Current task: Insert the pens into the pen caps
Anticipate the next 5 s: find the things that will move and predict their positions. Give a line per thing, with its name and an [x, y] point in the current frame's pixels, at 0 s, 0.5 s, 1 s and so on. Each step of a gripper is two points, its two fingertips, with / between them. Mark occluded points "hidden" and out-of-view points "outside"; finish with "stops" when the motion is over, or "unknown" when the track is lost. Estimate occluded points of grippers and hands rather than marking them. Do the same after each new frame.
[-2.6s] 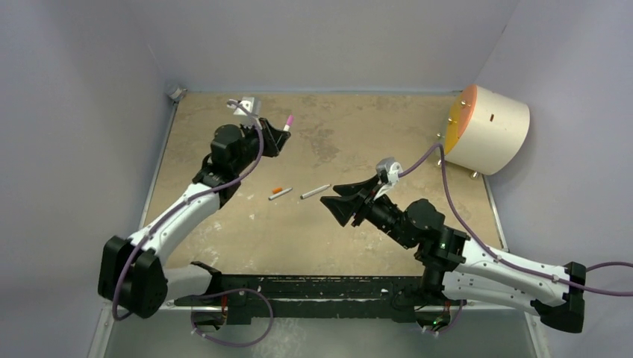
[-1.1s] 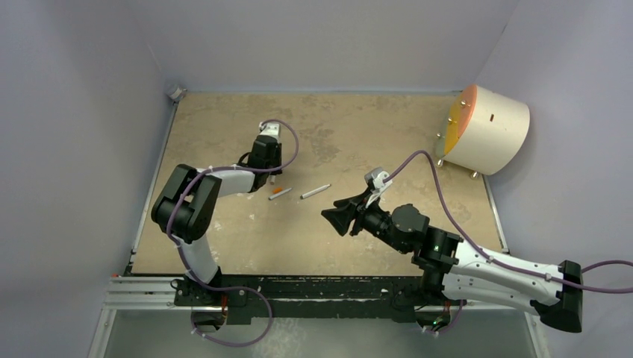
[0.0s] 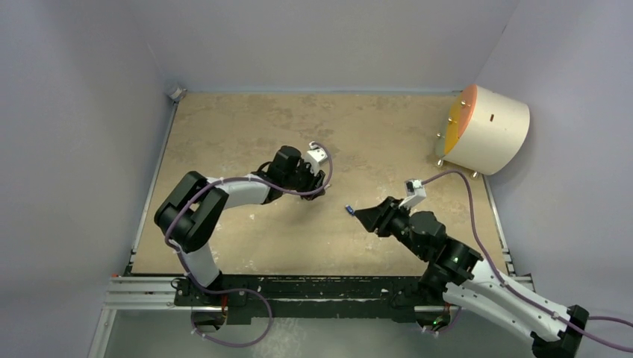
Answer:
white pen with orange tip: [316, 191] hidden hidden hidden [320, 197] [324, 185] [323, 182] [324, 182] [325, 182] [324, 180] [309, 161]
robot's left gripper: [319, 186]/[325, 192] [319, 187]/[324, 194] [316, 185]/[324, 196] [320, 191]/[321, 192] [330, 183]/[331, 184] [330, 176]/[330, 177] [328, 171]/[329, 173] [329, 172]/[329, 173] [331, 178]/[333, 184] [331, 180]/[332, 183] [315, 170]/[317, 173]
robot's right gripper: [355, 211]/[362, 212] [361, 215]/[368, 217] [360, 214]/[368, 216] [359, 215]/[367, 216] [345, 203]/[355, 205] [337, 168]/[348, 170] [328, 165]/[338, 166] [327, 164]/[327, 164] [328, 164]/[328, 164] [324, 165]/[334, 164] [349, 164]/[360, 164]

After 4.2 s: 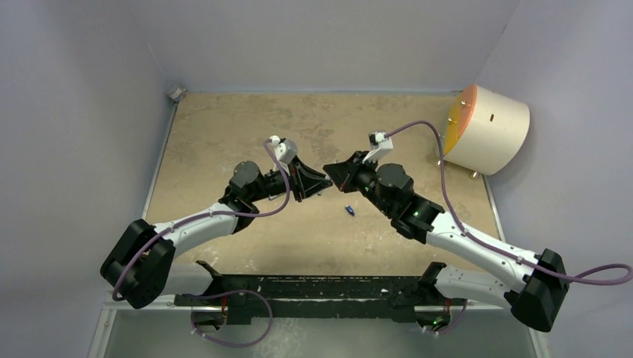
white pen with orange tip: [325, 183] [322, 178] [300, 150] [286, 152] [271, 154] [259, 156] stops
white pen with dark tip: [280, 194] hidden [280, 194] hidden hidden hidden [280, 194] [286, 205] [297, 222] [281, 222] [262, 225]
robot's left gripper: [331, 180]/[332, 183] [325, 180]/[327, 182] [304, 152]/[307, 154] [271, 156]/[275, 158] [259, 157]/[263, 159] stops
robot's right gripper: [327, 165]/[328, 165] [344, 162]/[355, 161] [334, 177]/[341, 176] [267, 180]/[283, 172] [268, 190]/[283, 183] [269, 191]/[281, 185] [275, 188]/[281, 185] [284, 179]/[291, 175] [304, 204]/[310, 199] [296, 238]/[301, 232] [293, 230]/[298, 224]

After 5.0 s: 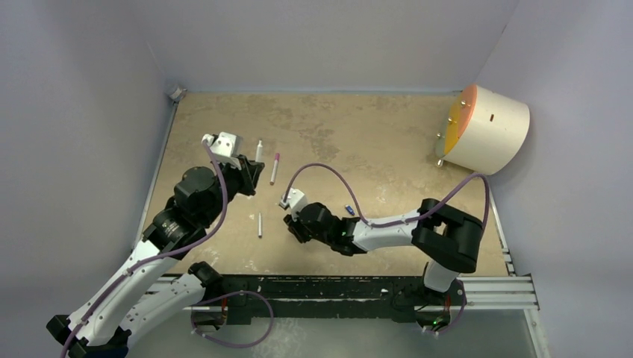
white pen with orange tip: [257, 158] [188, 162] [166, 166] [166, 166] [171, 164] [186, 160] [191, 159] stops
white pen with dark tip: [260, 225] [246, 225] [238, 225] [241, 225] [247, 225] [253, 225] [257, 225] stops
robot's left gripper: [259, 161]/[263, 162] [183, 157]/[187, 155] [166, 164]/[170, 162] [167, 164]/[171, 161] [173, 162]/[177, 159] [189, 158]/[193, 156] [193, 158]/[197, 156] stops
robot's right gripper: [289, 227]/[294, 221] [239, 214]/[243, 208] [230, 223]/[233, 216] [237, 226]/[241, 219] [246, 212]/[250, 205] [295, 212]/[299, 205] [293, 205]/[306, 188] [285, 189]/[301, 186] [291, 211]/[305, 213] [295, 200]/[308, 203] [290, 199]/[302, 201]

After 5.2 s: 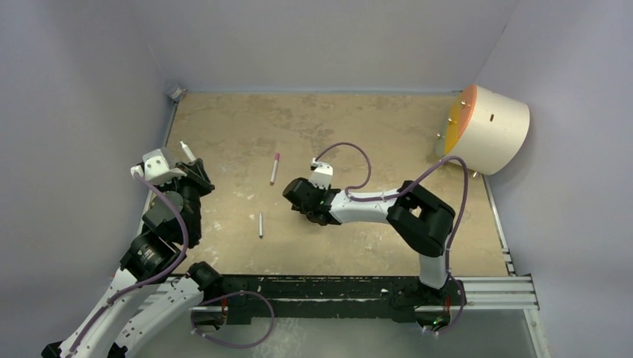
white pen with orange tip: [194, 160] [193, 160] [193, 160] [193, 160] [193, 160] [193, 160] [198, 160] [206, 159] [214, 158] [266, 173] [295, 186]
robot's left gripper: [195, 159]/[200, 158] [195, 160]/[199, 158] [195, 160]/[199, 158] [195, 160]/[199, 159] [194, 160]/[199, 159] [194, 160]/[199, 159] [200, 160]/[205, 158] [208, 159]/[212, 158] [212, 159]/[216, 158] [269, 167]/[272, 168] [303, 188]/[305, 191]
robot's right gripper: [300, 199]/[313, 201] [307, 207]/[307, 207] [308, 212]/[308, 212] [307, 203]/[307, 203] [301, 198]/[308, 199] [297, 202]/[313, 201] [300, 206]/[306, 204] [296, 206]/[305, 203] [296, 205]/[297, 205] [304, 175]/[304, 175] [314, 159]/[314, 159]

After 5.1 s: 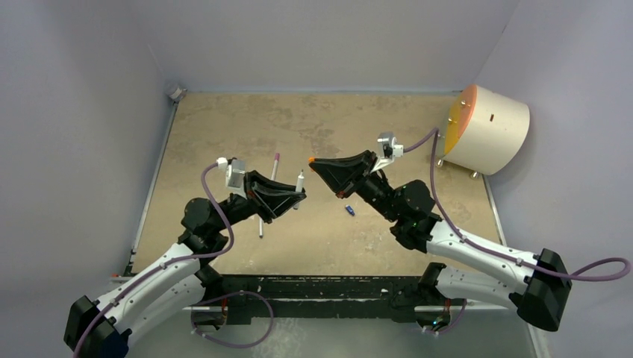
orange pen cap: [312, 162] [303, 164] [302, 162] [301, 162] [300, 162] [299, 159] [299, 158] [300, 159] hidden hidden hidden
robot's right gripper: [312, 161]/[312, 161] [301, 164]/[301, 164] [305, 159]/[305, 159] [301, 161]/[301, 161] [301, 161]/[301, 161] [300, 158]/[300, 158] [299, 157]/[299, 157] [301, 161]/[304, 155] [307, 157]/[311, 150] [303, 163]/[310, 151] [298, 170]/[302, 159]

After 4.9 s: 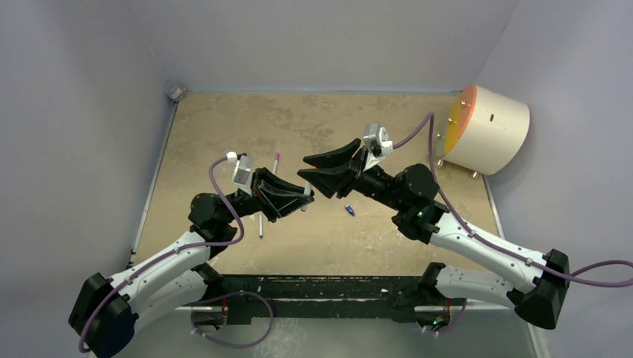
white pen with orange tip: [307, 191] [307, 191] [307, 191] [312, 191] [317, 193] [319, 197] [319, 199] [320, 197] [322, 195] stops
robot's left gripper: [313, 192]/[313, 196] [313, 193]/[313, 196] [313, 193]/[313, 197] [318, 191]/[318, 195] [322, 192]/[322, 196] [323, 196]/[323, 200] [324, 197]/[324, 201] [325, 195]/[325, 198] [327, 198]/[327, 202] [324, 192]/[324, 196] [323, 191]/[322, 196]
robot's right gripper: [299, 169]/[303, 158] [297, 168]/[299, 163] [298, 166]/[299, 164] [305, 169]/[306, 166] [312, 174]/[312, 172] [310, 182]/[310, 179] [311, 185]/[311, 182] [314, 183]/[315, 181] [312, 186]/[312, 184] [323, 186]/[323, 184] [316, 181]/[317, 179]

